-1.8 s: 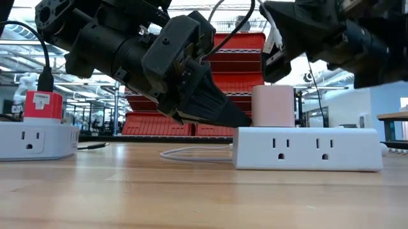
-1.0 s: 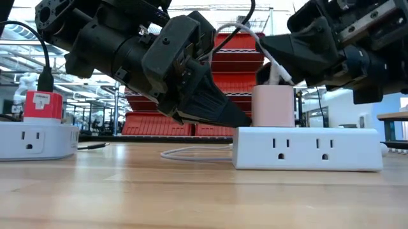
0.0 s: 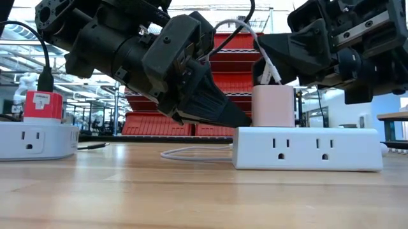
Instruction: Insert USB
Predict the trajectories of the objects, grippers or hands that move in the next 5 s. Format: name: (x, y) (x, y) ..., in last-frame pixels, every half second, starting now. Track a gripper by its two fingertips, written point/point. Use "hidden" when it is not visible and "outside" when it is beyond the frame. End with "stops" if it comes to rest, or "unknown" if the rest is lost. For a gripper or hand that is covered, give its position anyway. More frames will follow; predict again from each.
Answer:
white rectangular power strip: (307, 149) (307, 149) (307, 149) (307, 149) (306, 149) (306, 149) (301, 149) (291, 148) (305, 148) (325, 149) (338, 149)
pink USB charger: (273, 106) (273, 106) (273, 106) (272, 106) (272, 106) (272, 106) (267, 106) (259, 108) (272, 108) (291, 108) (302, 108)
robot's left gripper: (243, 139)/(244, 138) (243, 139)/(244, 138) (243, 139)/(244, 138) (244, 139)/(245, 138) (244, 137)/(245, 137) (244, 132)/(245, 131) (236, 125)/(237, 124) (210, 120)/(211, 120) (221, 47)/(221, 46) (230, 22)/(230, 7) (233, 16)/outside
robot's right gripper: (256, 42)/(256, 42) (254, 43)/(254, 43) (253, 45)/(253, 45) (272, 50)/(272, 50) (267, 32)/(267, 32) (263, 6)/(263, 6) (260, 8)/(259, 8) (259, 8)/(259, 8) outside outside (239, 9)/(239, 10)

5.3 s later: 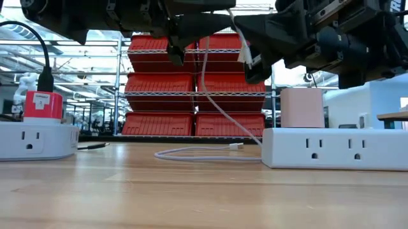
white USB cable: (215, 108) (210, 113) (205, 118) (205, 117) (206, 117) (208, 114) (221, 112) (228, 113) (230, 114) stops
robot's left gripper: (234, 19)/(235, 2) (234, 17)/(234, 16) (230, 39)/(230, 38) (229, 36)/(230, 35) (230, 31)/(230, 31) (232, 25)/(232, 24) (265, 14)/(266, 13) (285, 15)/(286, 14) (285, 20)/(285, 20) (284, 23)/(284, 22) (283, 26)/(284, 25)
robot's right gripper: (234, 22)/(234, 22) (230, 29)/(229, 30) (225, 58)/(219, 70) (246, 42)/(241, 55) (225, 58)/(225, 65) (230, 53)/(230, 54) (275, 51)/(275, 51) (297, 57)/(297, 57) (292, 65)/(292, 65) (287, 76)/(287, 76) (295, 73)/(295, 73)

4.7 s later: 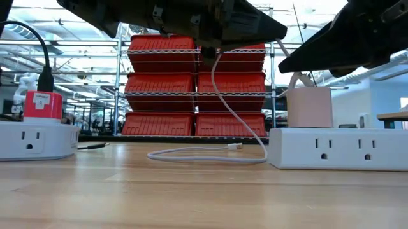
white USB cable: (231, 116) (232, 116) (233, 115) (236, 112) (239, 109) (239, 110) (239, 113) stops
robot's left gripper: (283, 27)/(284, 26) (284, 26)/(284, 25) (285, 24)/(285, 23) (287, 15)/(288, 14) outside outside (301, 10)/(302, 10) (300, 14)/(301, 13) (299, 15)/(300, 14) (299, 17)/(299, 16) (299, 18)/(299, 17)
robot's right gripper: (288, 78)/(288, 78) (302, 75)/(302, 75) (303, 74)/(303, 74) (298, 66)/(298, 66) (298, 57)/(298, 57) (302, 59)/(302, 59) (297, 76)/(297, 76) (305, 76)/(305, 76) (302, 79)/(302, 79) (306, 79)/(306, 79) (305, 82)/(305, 82)

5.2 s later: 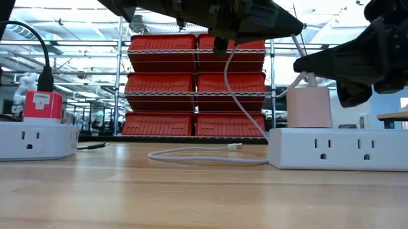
white USB cable: (238, 114) (238, 114) (238, 114) (238, 109) (243, 110) (247, 112) (247, 112) (248, 111) (259, 115) (271, 120) (273, 120)
white rectangular power strip: (342, 149) (341, 149) (342, 150) (340, 151) (345, 151) (353, 150) (358, 150) (363, 149) (365, 149) (366, 149) (369, 151)
pink USB charger: (309, 107) (307, 107) (311, 106) (308, 104) (319, 104) (334, 105) (344, 107) (354, 108) (357, 108) (361, 108) (372, 107)
robot's left gripper: (298, 18)/(299, 18) (298, 19)/(299, 18) (299, 20)/(299, 19) (300, 18)/(301, 17) (301, 7)/(302, 6) outside outside outside (318, 2)/(318, 2) (356, 4)/(357, 3) (357, 5)/(357, 4)
robot's right gripper: (302, 84)/(302, 84) (301, 86)/(301, 86) (306, 87)/(306, 87) (299, 87)/(297, 92) (308, 80)/(299, 94) (340, 78)/(329, 89) (326, 38)/(317, 51) (304, 41)/(304, 42) (336, 57)/(336, 57) (353, 83)/(353, 83) (368, 84)/(368, 84)

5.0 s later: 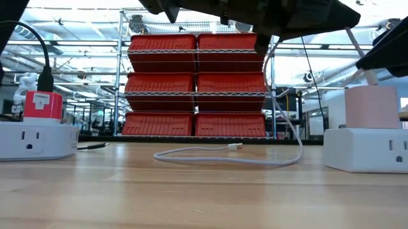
white USB cable: (273, 120) (273, 120) (278, 117) (277, 116) (268, 116) (259, 117) (252, 117) (249, 118) (252, 120) (257, 122) (261, 124)
white rectangular power strip: (369, 151) (372, 151) (374, 151) (372, 150) (364, 149) (356, 148) (350, 148) (347, 148) (354, 147) (364, 147) (371, 146)
pink USB charger: (372, 107) (378, 107) (383, 107) (378, 108) (358, 110) (337, 112) (323, 113) (317, 113) (334, 109) (357, 104) (374, 99)
robot's left gripper: (357, 5)/(357, 4) (357, 7)/(357, 6) outside (339, 12)/outside outside outside (216, 14)/outside (208, 22)/(207, 7) stops
robot's right gripper: (368, 84)/(368, 84) (378, 87)/(378, 87) (387, 89)/(387, 89) (381, 96)/(381, 96) (384, 96)/(384, 96) (361, 96)/(361, 96) (317, 103)/(317, 103) (319, 101)/(319, 101) (373, 103)/(367, 112) (386, 83)/(374, 94) (384, 72)/(370, 87)

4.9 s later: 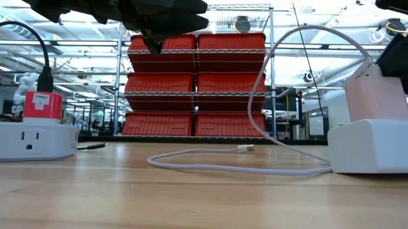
white USB cable: (261, 123) (258, 127) (276, 129) (295, 131) (301, 131) stops
white rectangular power strip: (372, 147) (370, 144) (385, 149) (400, 152) (404, 151) stops
pink USB charger: (376, 99) (366, 99) (392, 102) hidden hidden hidden hidden hidden hidden hidden hidden
robot's left gripper: (207, 20)/(205, 5) (207, 20)/(205, 5) (206, 20)/(205, 5) (206, 21)/(205, 6) (188, 15)/(185, 1) (172, 31)/(172, 30) (154, 43)/(154, 42) (138, 56)/(138, 56) (124, 58)/(124, 58) (118, 64)/(118, 64) (112, 67)/(112, 67)
robot's right gripper: (384, 73)/(371, 87) (370, 73)/(355, 91) (360, 62)/(342, 84) (388, 23)/(359, 54) outside/(341, 15) (296, 6)/(296, 7) (293, 26)/(293, 26) (304, 46)/(304, 46) (313, 55)/(313, 55) (309, 70)/(309, 70) (309, 68)/(309, 68)

